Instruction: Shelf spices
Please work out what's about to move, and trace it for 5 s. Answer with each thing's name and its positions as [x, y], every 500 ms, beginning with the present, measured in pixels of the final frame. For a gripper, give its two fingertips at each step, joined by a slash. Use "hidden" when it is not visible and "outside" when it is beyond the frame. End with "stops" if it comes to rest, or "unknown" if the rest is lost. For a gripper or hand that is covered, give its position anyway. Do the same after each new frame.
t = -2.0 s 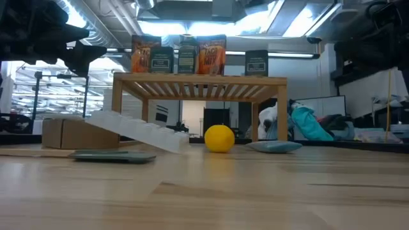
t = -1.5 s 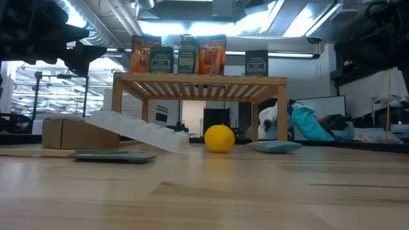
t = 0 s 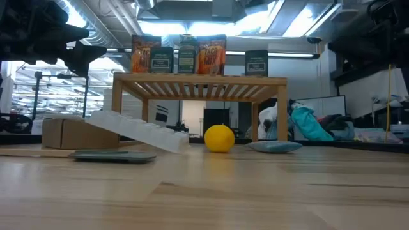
green black pepper tin: [256, 63] [256, 63] [256, 63] [256, 63] [256, 63] [256, 63] [255, 62] [254, 51] [273, 18] [296, 2] [297, 31]
robot's left gripper: [105, 52]/[90, 40] [105, 52]/[90, 40] [105, 52]/[90, 40] [105, 52]/[90, 40] [105, 52]/[90, 40] [105, 52]/[90, 40] [105, 52]/[90, 40] [105, 52]/[90, 40] [105, 52]/[90, 40] [108, 42]/[94, 27] [108, 46]/[95, 30]
robot's right gripper: [328, 40]/[324, 44] [318, 35]/[314, 47] [313, 16]/[310, 29] [279, 42]/[285, 45] [261, 51]/[268, 56] [255, 59]/[260, 65] [250, 62]/[251, 66] [250, 45]/[250, 49] [271, 4]/[266, 12] outside [298, 17]/[290, 29]

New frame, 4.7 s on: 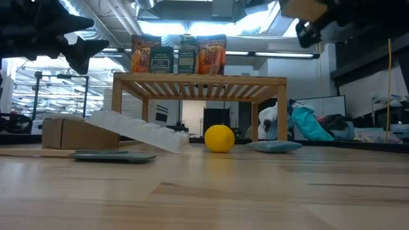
green black pepper tin: [305, 0] [292, 52] [236, 107] [226, 121] [231, 126] stops
orange taco seasoning pouch: [211, 56] [211, 56] [211, 56] [211, 56] [211, 56] [211, 56] [211, 56] [211, 56] [209, 54] [213, 51] [234, 35]
robot's left gripper: [108, 45]/[95, 29] [108, 53]/[95, 37] [107, 56]/[95, 42] stops
robot's right gripper: outside [285, 50]/[279, 62] [225, 115]/[226, 119] [221, 122]/[224, 124] [216, 116]/[223, 124] [184, 63]/[200, 72] [212, 12]/[230, 13] [220, 38]/[232, 40] [210, 50]/[215, 56] [211, 51]/[212, 52] [240, 26]/[240, 27]

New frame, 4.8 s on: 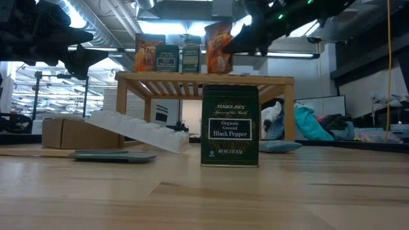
orange taco seasoning pouch: [219, 49] [257, 15] [316, 33] [307, 74] [286, 106] [282, 111] stops
robot's left gripper: [107, 57]/[94, 43] [107, 57]/[94, 43] [107, 57]/[94, 44] [107, 57]/[94, 44] [107, 57]/[94, 44] [107, 57]/[94, 44] [107, 57]/[94, 43] [113, 46]/[108, 36] [108, 39]/[112, 34] [111, 46]/[115, 41] [126, 56]/[129, 52]
robot's right gripper: [223, 44]/[224, 44] [265, 7]/[265, 7] [324, 37]/[324, 38] [314, 84]/[314, 85] [287, 116]/[287, 117] [288, 119]/[287, 122] [286, 113]/[286, 122] [276, 95]/[275, 105] stops

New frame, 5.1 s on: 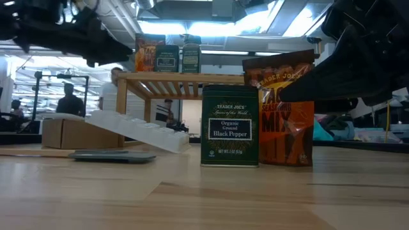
orange taco seasoning pouch: [150, 53] [152, 54] [147, 42] [110, 29] [99, 11] [104, 0] [132, 0] [137, 0] [139, 1] [141, 1] [154, 23]
robot's left gripper: [129, 58]/[133, 54] [147, 67]/[151, 64] [142, 46]/[143, 46] [106, 37]/[106, 37] [97, 19]/[97, 19] [101, 6]/[101, 6] [130, 12]/[130, 12] outside outside [137, 4]/[137, 4] [151, 26]/[151, 26]
robot's right gripper: [276, 91]/[275, 104] [277, 91]/[275, 104] [279, 91]/[275, 104] [278, 89]/[275, 103] [275, 72]/[270, 92] [269, 62]/[265, 81] [269, 74]/[271, 85] [274, 48]/[272, 66] [283, 18]/[279, 38] [283, 23]/[281, 41] [284, 23]/[281, 41]

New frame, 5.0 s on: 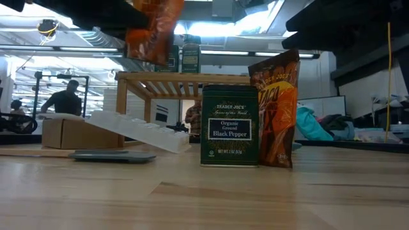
orange taco seasoning pouch: [154, 23] [179, 49] [180, 72] [187, 96] [186, 109] stops
robot's left gripper: [151, 26]/[151, 26] [171, 58]/[171, 58] [172, 84]/[172, 84] [180, 108]/[180, 108] [179, 119]/[178, 119] [189, 114]/[186, 112] [194, 108]/[191, 107] [195, 62]/[192, 57] [179, 22]/[181, 21] [150, 28]/[154, 30] [141, 36]/[145, 37]
robot's right gripper: [284, 23]/[281, 41] [313, 4]/[302, 27] outside/[326, 8] outside/[325, 8] outside/[325, 8] outside/[326, 8] outside/[326, 8] stops

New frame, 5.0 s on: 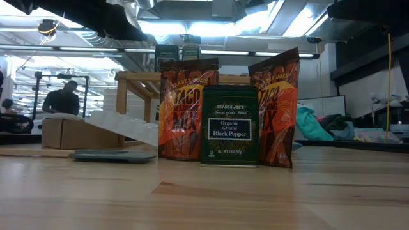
green black pepper tin: [167, 59] [167, 59] [167, 59] [167, 59] [168, 58] [166, 54] [155, 44] [144, 34] [129, 20] [107, 1] [110, 13]
robot's left gripper: [141, 36]/[145, 37] [138, 46]/[142, 48] [135, 49]/[142, 53] [146, 63]/[151, 65] [161, 69]/[165, 70] [165, 67]/[168, 68] [165, 68]/[166, 68] [153, 55]/[154, 55] [126, 23]/[123, 18] [110, 15]/[101, 6] [114, 35]/[102, 25]

